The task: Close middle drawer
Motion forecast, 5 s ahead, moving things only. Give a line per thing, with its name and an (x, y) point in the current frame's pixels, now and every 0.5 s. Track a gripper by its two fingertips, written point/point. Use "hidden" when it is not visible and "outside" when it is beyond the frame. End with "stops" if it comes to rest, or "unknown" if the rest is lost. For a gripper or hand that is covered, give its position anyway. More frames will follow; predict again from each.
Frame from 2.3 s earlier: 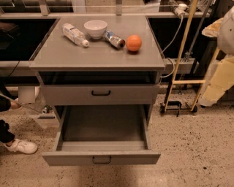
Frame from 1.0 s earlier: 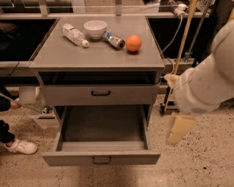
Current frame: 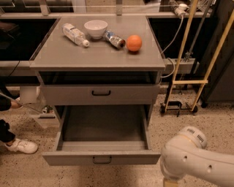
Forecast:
gray drawer with black handle: (103, 134) (103, 134) (103, 134) (103, 134) (103, 132) (103, 130) (103, 122) (103, 121) (104, 117) (104, 113) (104, 108)
robot gripper with yellow fingers: (166, 161)/(168, 186) (166, 168)/(168, 186) (161, 166)/(163, 186) (151, 162)/(155, 186) (147, 157)/(151, 186) (146, 152)/(149, 186) (144, 142)/(144, 179) (142, 140)/(142, 176) (140, 133)/(137, 167) (138, 124)/(131, 156) (136, 115)/(125, 145)

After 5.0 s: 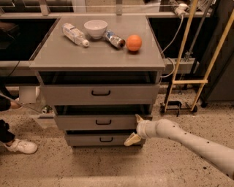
robot gripper with yellow fingers: (136, 115)/(125, 145) (137, 116)/(127, 146) (139, 116)/(128, 147) (137, 119)/(129, 150) (132, 125)/(128, 157) (130, 123)/(125, 150) (130, 124)/(124, 149) (132, 124)/(125, 149) (137, 124)/(130, 152) (161, 131)/(146, 160) (184, 138)/(161, 167)

